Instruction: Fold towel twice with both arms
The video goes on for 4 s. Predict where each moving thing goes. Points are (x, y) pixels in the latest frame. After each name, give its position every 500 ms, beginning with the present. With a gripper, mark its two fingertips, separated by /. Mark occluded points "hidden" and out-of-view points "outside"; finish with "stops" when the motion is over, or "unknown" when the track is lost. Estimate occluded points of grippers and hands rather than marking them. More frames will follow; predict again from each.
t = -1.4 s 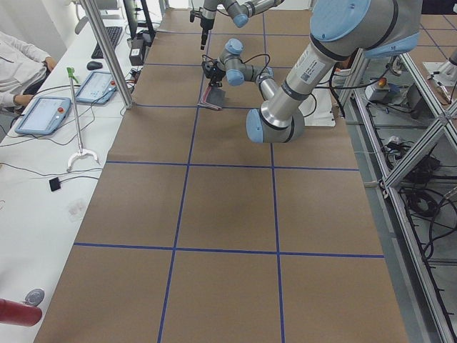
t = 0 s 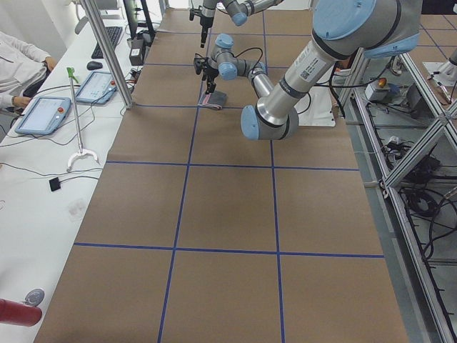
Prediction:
robot's left gripper: (207, 94)/(204, 82) (204, 113)/(206, 101) (194, 145)/(201, 132) (188, 193)/(199, 174) (197, 229)/(207, 206) (215, 252)/(221, 225) (217, 254)/(220, 226) stops
robot's right gripper: (204, 49)/(205, 42) (208, 32)/(207, 24) (215, 16)/(212, 10) (220, 5)/outside (217, 2)/outside (218, 4)/outside stops

